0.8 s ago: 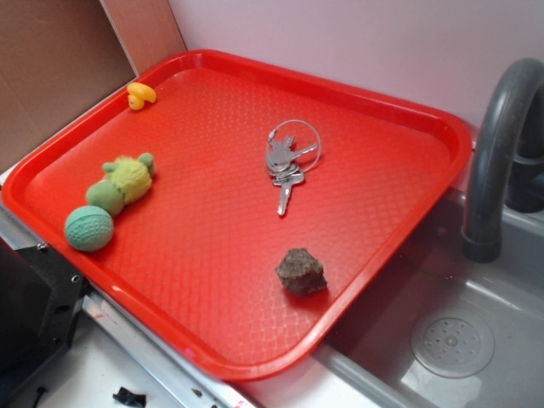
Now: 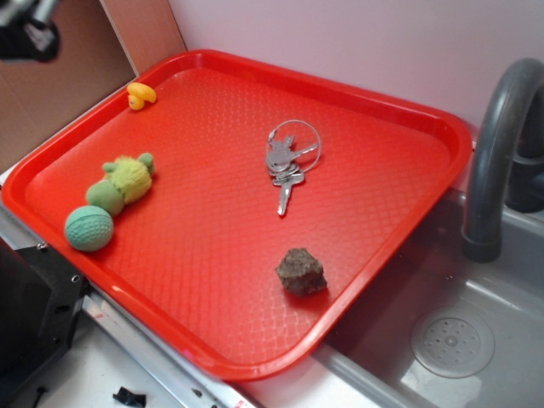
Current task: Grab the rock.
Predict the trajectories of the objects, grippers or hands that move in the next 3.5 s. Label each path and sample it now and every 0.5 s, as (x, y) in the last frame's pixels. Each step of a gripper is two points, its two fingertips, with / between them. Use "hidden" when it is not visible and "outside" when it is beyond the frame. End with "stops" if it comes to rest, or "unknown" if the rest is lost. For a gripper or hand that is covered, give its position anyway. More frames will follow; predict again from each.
brown rock: (301, 272) (301, 272) (301, 272) (316, 268) (313, 268) (327, 265) (243, 208) (119, 106)
robot's right gripper: outside/(58, 69) (106, 168)/(189, 139) (224, 261)/(305, 238) (271, 300)/(352, 283) (290, 305)/(370, 291) (314, 301)/(366, 292) (247, 252)/(297, 248) (117, 120)/(161, 121)

